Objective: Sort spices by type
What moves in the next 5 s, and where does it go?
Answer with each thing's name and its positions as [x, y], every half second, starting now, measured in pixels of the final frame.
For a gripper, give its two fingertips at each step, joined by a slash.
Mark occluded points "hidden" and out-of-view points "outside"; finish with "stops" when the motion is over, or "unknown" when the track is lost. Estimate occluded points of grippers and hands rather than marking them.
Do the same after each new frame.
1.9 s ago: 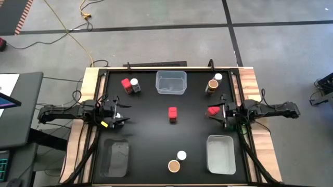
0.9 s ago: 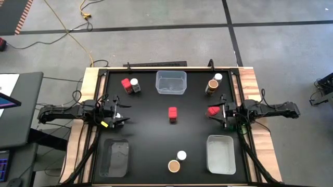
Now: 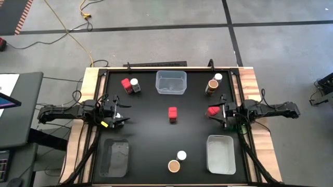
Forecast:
robot's right gripper: [209, 117]/[208, 106] [209, 117]/[208, 106] [209, 117]/[208, 106] [209, 117]/[208, 106] [209, 116]/[208, 105] [214, 104]/[215, 93] [212, 97]/[214, 87] [217, 100]/[219, 89] [220, 110]/[218, 99] [217, 116]/[213, 107] [216, 113]/[211, 104]

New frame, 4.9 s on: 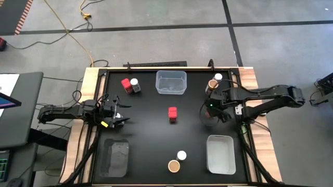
red-capped spice jar: [212, 111] hidden hidden [216, 108] [218, 128] hidden hidden hidden hidden hidden hidden
robot's right gripper: [216, 114]/[211, 105] [217, 113]/[211, 104] [216, 113]/[212, 106] [218, 110]/[218, 102] [223, 131]/[223, 122] [225, 147]/[224, 138] [225, 149]/[225, 141] [223, 148]/[224, 139] stops

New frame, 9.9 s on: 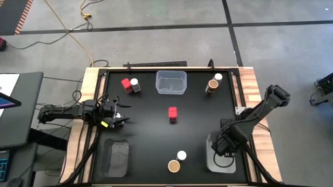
robot's left gripper: [132, 109]/[130, 119] [132, 109]/[130, 119] [132, 109]/[130, 119] [132, 109]/[130, 119] [132, 109]/[130, 119] [132, 109]/[130, 119] [132, 109]/[130, 119] [130, 103]/[129, 113] [126, 90]/[128, 98] [140, 89]/[144, 98] [145, 82]/[152, 90]
robot's right gripper: [226, 144]/[225, 130] [214, 124]/[219, 111] [204, 117]/[212, 105] [205, 118]/[212, 109] [205, 114]/[212, 105] [204, 111]/[212, 102] [204, 108]/[213, 100] [204, 106]/[213, 99] [204, 105]/[214, 99] [204, 110]/[213, 101] [205, 110]/[213, 102]

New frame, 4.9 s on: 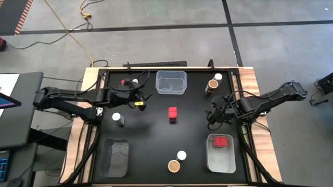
robot's left gripper: [146, 85]/[152, 93] [144, 74]/[150, 80] [140, 73]/[146, 79] [139, 74]/[144, 80] [136, 78]/[140, 85] [135, 79]/[139, 85] [135, 80]/[139, 86] [134, 79]/[137, 86] [132, 85]/[135, 91] [134, 84]/[137, 90] [135, 83]/[138, 90]

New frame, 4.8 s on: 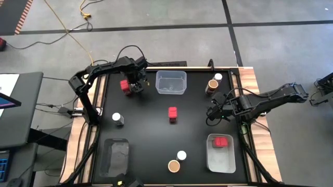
white-capped spice jar: hidden hidden hidden [151, 71] [162, 69] [164, 72] [166, 76] [166, 77] [166, 77] [166, 79] [167, 80]
robot's left gripper: [135, 83]/[138, 90] [135, 83]/[138, 89] [134, 84]/[137, 88] [150, 67]/[152, 73] [162, 65]/[163, 72] [166, 72]/[166, 78] [166, 73]/[166, 78] stops

